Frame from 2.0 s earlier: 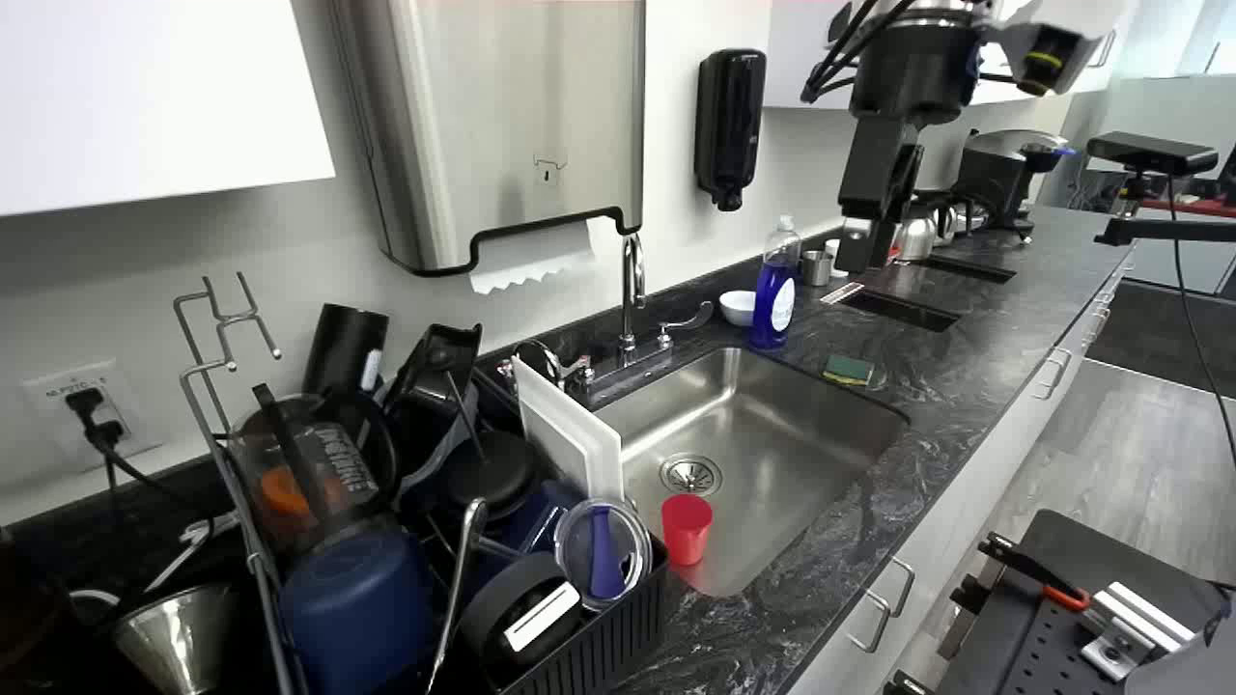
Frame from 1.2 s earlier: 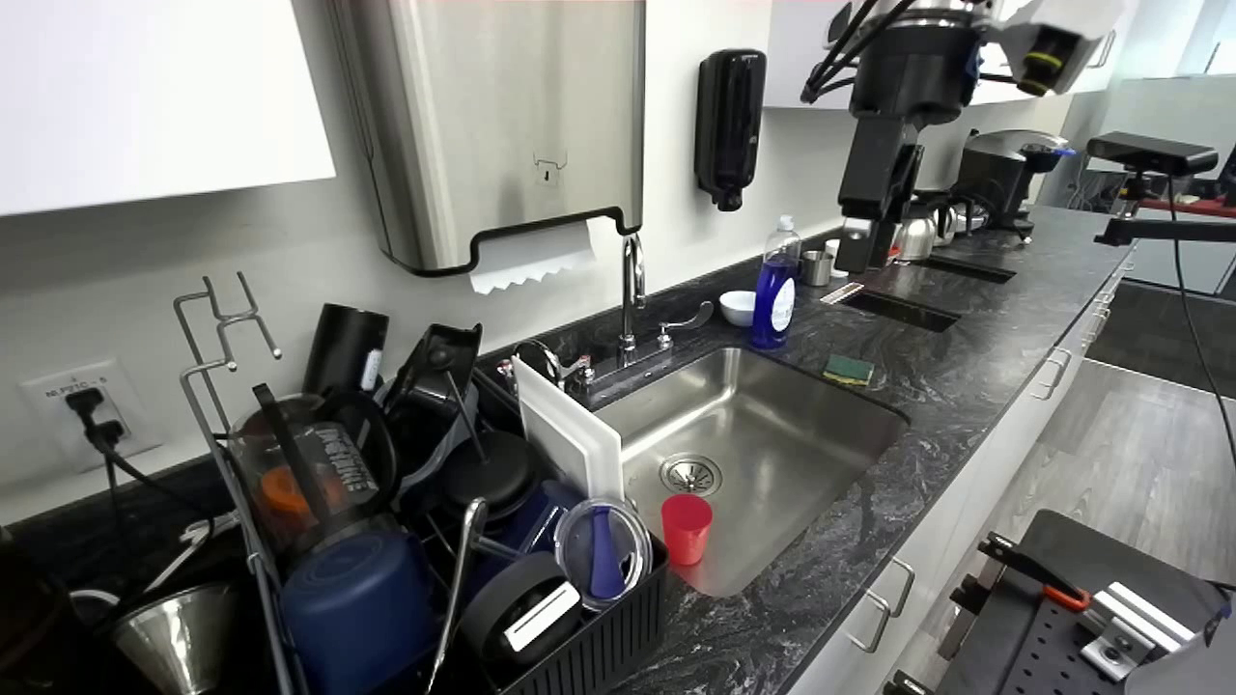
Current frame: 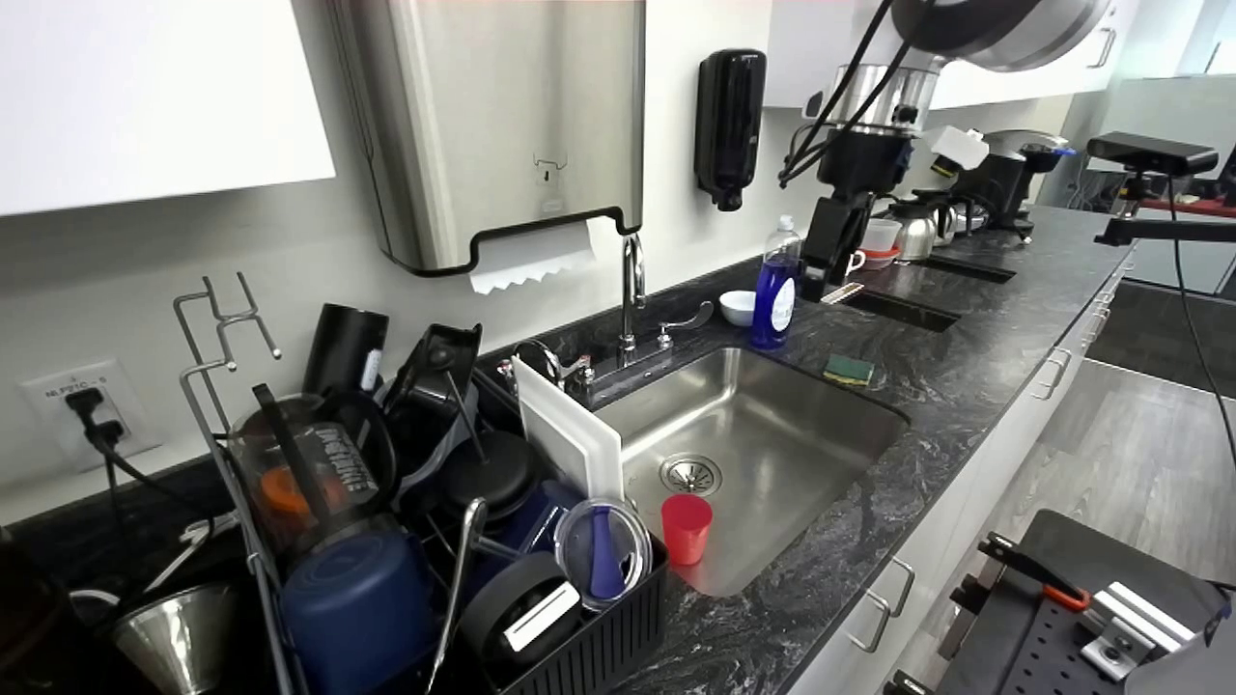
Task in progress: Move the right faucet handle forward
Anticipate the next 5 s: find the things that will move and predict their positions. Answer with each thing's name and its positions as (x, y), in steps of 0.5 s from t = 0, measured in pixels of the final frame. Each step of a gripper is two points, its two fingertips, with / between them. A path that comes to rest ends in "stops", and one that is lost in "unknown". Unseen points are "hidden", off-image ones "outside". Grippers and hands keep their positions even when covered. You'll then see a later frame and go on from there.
gripper: (830, 282)/(810, 299) (803, 268)/(777, 286) (797, 261)/(769, 280) (797, 264)/(768, 282) (783, 289)/(760, 311) (772, 296)/(754, 319) (766, 290)/(750, 313) (749, 284)/(734, 306) (736, 271)/(726, 295) stops

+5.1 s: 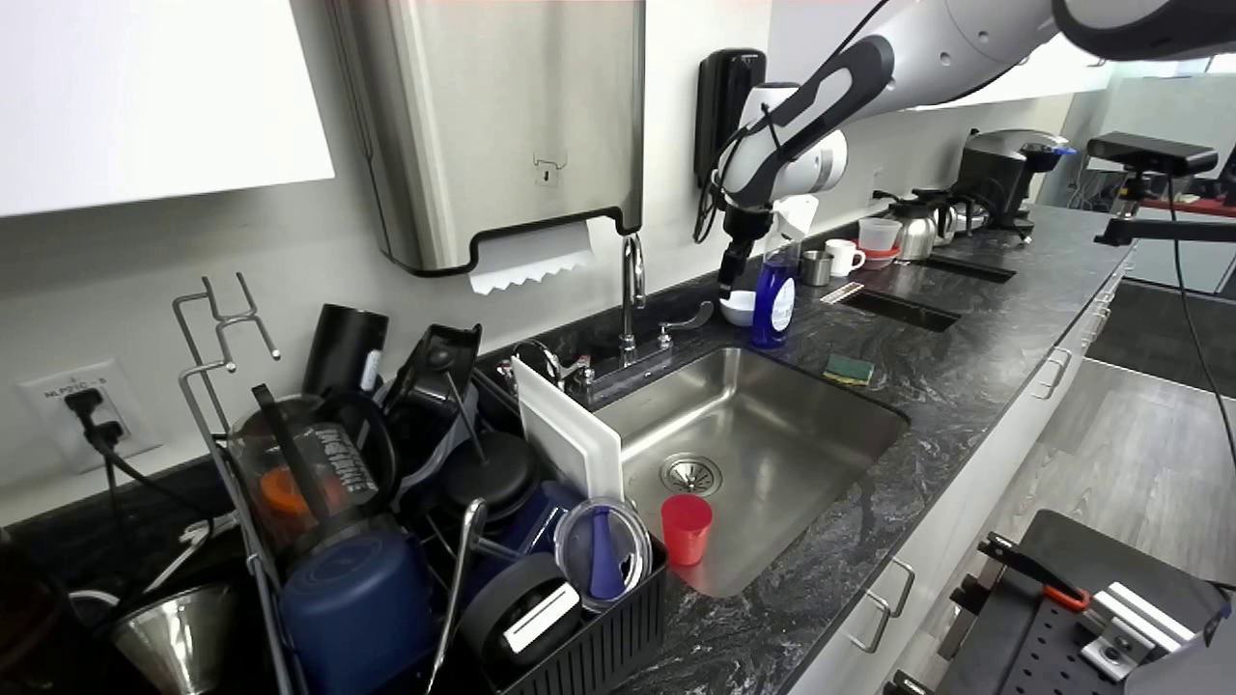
gripper: (736, 273)/(725, 297) (733, 279)/(723, 304) (726, 285)/(721, 310) (724, 288)/(722, 313) (721, 291)/(720, 317) (710, 295)/(711, 321) (705, 295)/(709, 322) (707, 301)/(712, 326) (710, 308)/(716, 333) stops

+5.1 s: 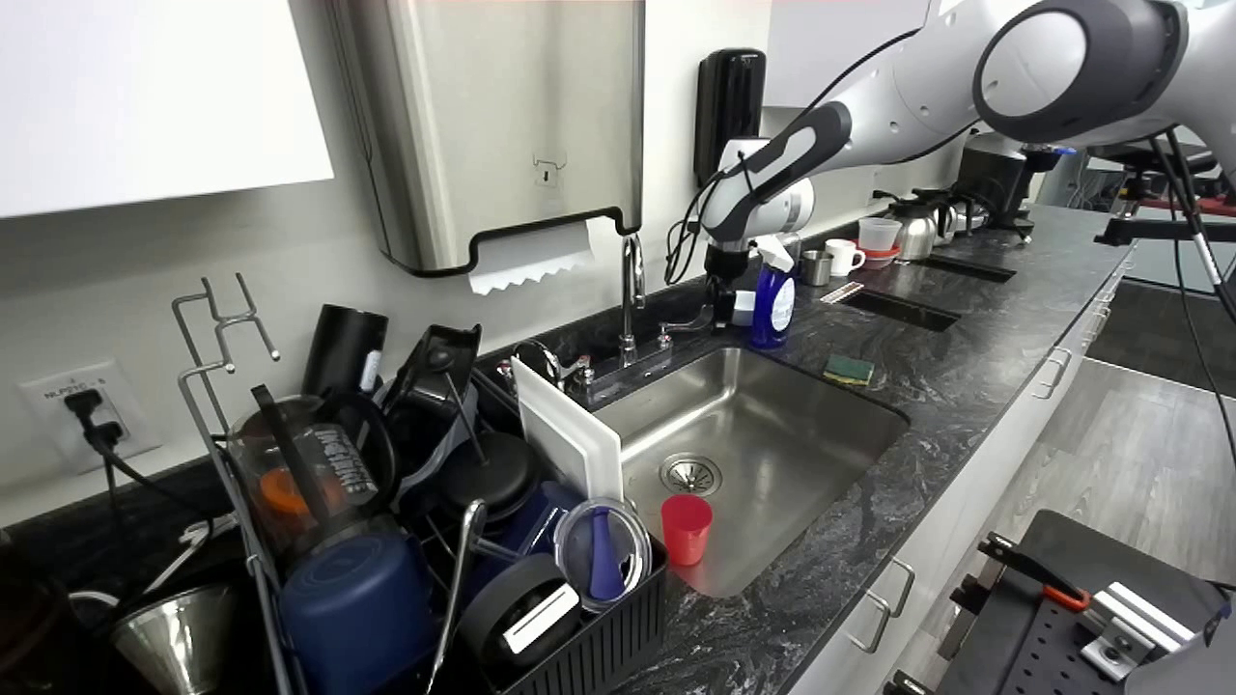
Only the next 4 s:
gripper: (708, 312)/(716, 335) (707, 316)/(716, 338) (703, 322)/(713, 345) (702, 325)/(713, 348) (702, 326)/(713, 348) (707, 309)/(715, 332) (725, 292)/(727, 314) (744, 290)/(741, 311) (761, 291)/(751, 311)

